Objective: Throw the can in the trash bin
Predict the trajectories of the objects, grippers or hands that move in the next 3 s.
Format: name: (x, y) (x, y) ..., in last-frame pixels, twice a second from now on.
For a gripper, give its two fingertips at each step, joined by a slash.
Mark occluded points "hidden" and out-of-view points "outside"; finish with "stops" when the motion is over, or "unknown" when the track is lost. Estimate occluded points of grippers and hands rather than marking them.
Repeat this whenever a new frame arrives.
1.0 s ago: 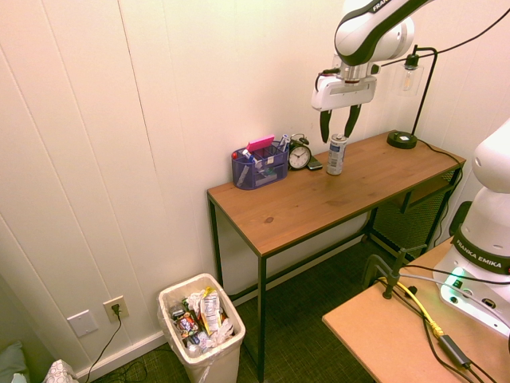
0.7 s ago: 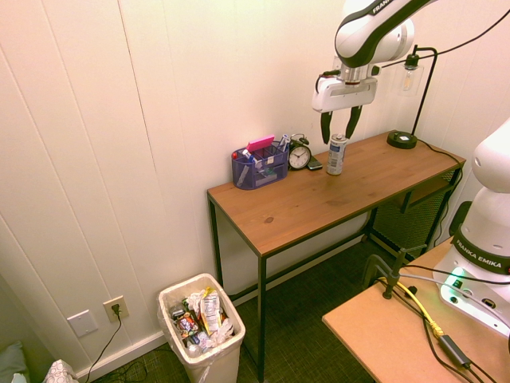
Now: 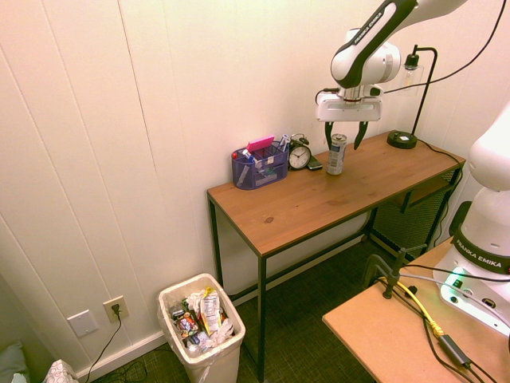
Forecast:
silver and blue drink can: (336, 155) (336, 155) (336, 155) (335, 155) (299, 152) (261, 149) (223, 146)
robot gripper: (331, 150)/(355, 149) (329, 148)/(354, 149) (324, 144)/(350, 145) (329, 148)/(345, 149) (293, 146)/(309, 146) (253, 143)/(271, 142) (214, 140)/(233, 139)

